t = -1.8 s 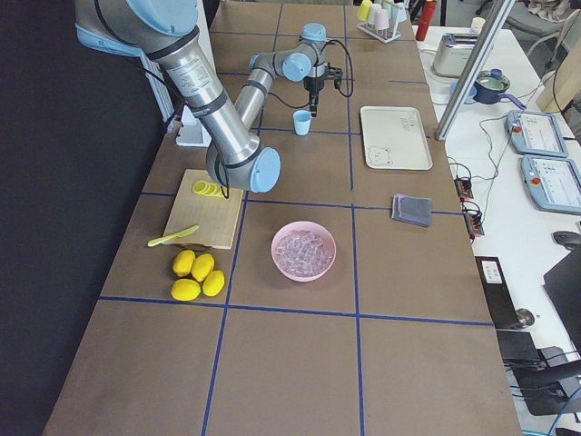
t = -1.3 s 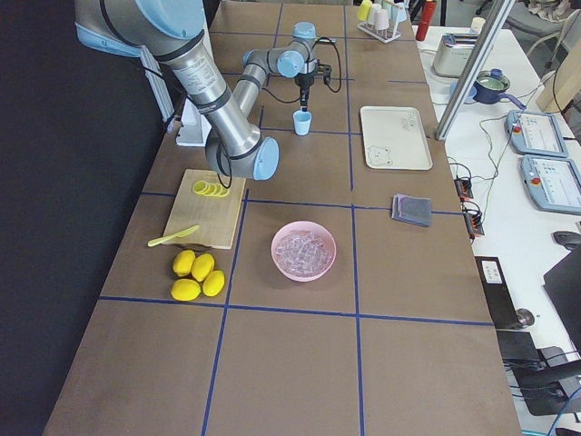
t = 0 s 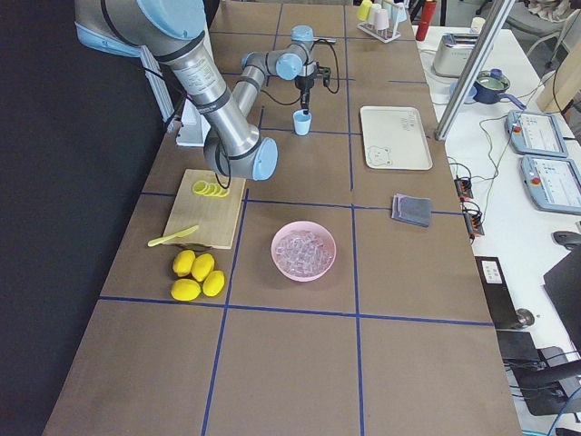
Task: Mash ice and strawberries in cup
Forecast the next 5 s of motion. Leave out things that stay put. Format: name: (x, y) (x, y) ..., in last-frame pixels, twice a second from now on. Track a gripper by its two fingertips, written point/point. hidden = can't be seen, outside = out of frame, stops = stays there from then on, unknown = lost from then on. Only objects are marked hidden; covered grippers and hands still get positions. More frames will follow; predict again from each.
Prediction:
robot's left gripper: outside outside outside outside outside (326, 5)/(326, 12) (317, 31)/(317, 38) (312, 46)/(312, 54) (311, 51)/(311, 60) stops
robot's right gripper: (306, 111)/(306, 114) (306, 110)/(305, 114) (306, 107)/(305, 115) (306, 101)/(304, 115) (309, 97)/(307, 111) (329, 112)/(328, 128) (345, 140)/(350, 157) (348, 162)/(355, 182) (346, 176)/(354, 198) (346, 181)/(354, 203) (346, 181)/(354, 203)

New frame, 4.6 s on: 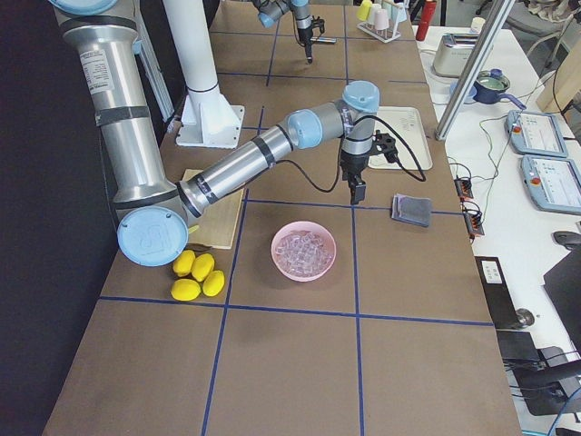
red strawberry: (310, 59) (310, 59) (311, 57) (312, 54) (312, 53) (313, 63) (308, 79) (301, 98) (300, 107) (300, 113) (301, 116)
robot's left gripper: (310, 54)/(310, 62) (310, 55)/(310, 62) (310, 57)/(310, 62) (311, 57)/(311, 59) (313, 51)/(313, 55) (317, 60)/(318, 63) (307, 79)/(309, 83) (301, 96)/(302, 100) (297, 105)/(298, 108) (300, 111)/(301, 115) (302, 110)/(303, 114)
robot's right gripper: (346, 181)/(354, 204) (346, 181)/(354, 203) (346, 181)/(354, 203) (346, 179)/(354, 202) (346, 190)/(354, 213) (347, 223)/(355, 250) (343, 264)/(350, 296) (338, 271)/(343, 304) stops

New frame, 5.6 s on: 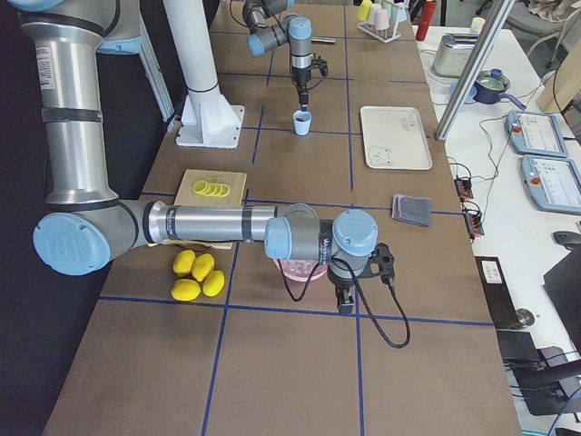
robot's left gripper: (301, 103)/(303, 110) (301, 100)/(304, 109) (313, 80)/(315, 90) (334, 46)/(333, 57) (340, 24)/(339, 34) (338, 29)/(336, 38) (331, 29)/(329, 38) (328, 29)/(328, 38) (328, 32)/(328, 41) (326, 35)/(326, 44) (325, 36)/(325, 44)

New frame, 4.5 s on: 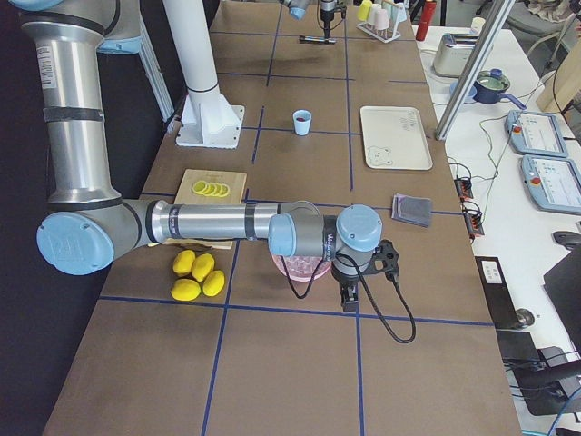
steel muddler with black tip: (318, 40) (318, 40) (318, 40) (319, 39) (322, 36) (333, 35) (346, 35) (353, 39) (341, 54) (333, 63) (327, 69)
robot's left gripper: (326, 35)/(326, 44) (325, 36)/(325, 44) (325, 38)/(324, 44) (325, 41)/(325, 43) (328, 39)/(328, 41) (346, 21)/(345, 23) (362, 19)/(361, 22) (366, 31)/(364, 33) (355, 40)/(351, 41) (338, 63)/(334, 62) (331, 66)/(327, 65)

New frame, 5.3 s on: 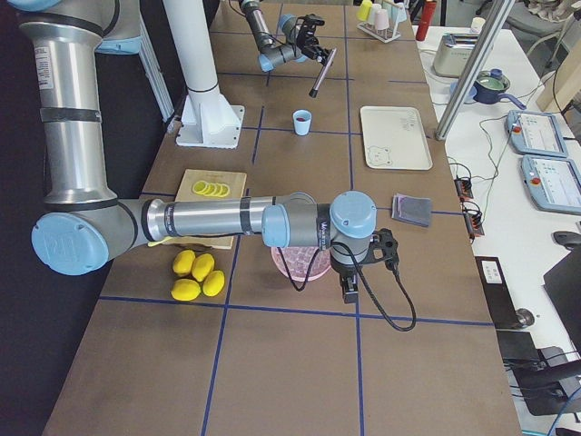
steel muddler with black tip: (323, 73) (327, 66) (320, 72) (312, 79) (303, 86) (305, 89) (308, 90) (312, 92) stops
robot's left gripper: (332, 64)/(327, 63) (335, 54)/(330, 56) (321, 65)/(316, 67) (311, 74)/(306, 76) (307, 77)/(303, 79) (310, 76)/(305, 78) (318, 78)/(313, 80) (318, 81)/(314, 83) (318, 85)/(313, 87) (317, 90)/(313, 92) (317, 91)/(313, 93)

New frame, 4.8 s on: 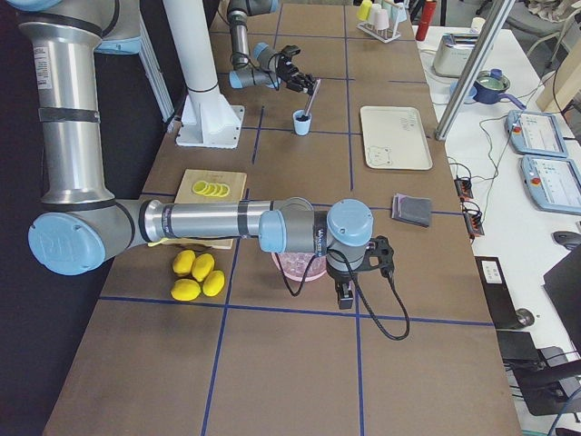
steel muddler with black tip: (310, 101) (311, 89) (315, 78) (325, 65) (337, 56) (339, 48) (333, 39) (327, 31) (323, 28) (320, 30) (318, 33)
robot's left gripper: (317, 91)/(313, 93) (319, 86)/(314, 87) (319, 65)/(315, 66) (334, 53)/(330, 54) (350, 48)/(347, 48) (350, 46)/(349, 46) (347, 33)/(347, 33) (337, 28)/(337, 30) (330, 28)/(330, 30) (327, 30)/(327, 33) (325, 37)/(324, 40)

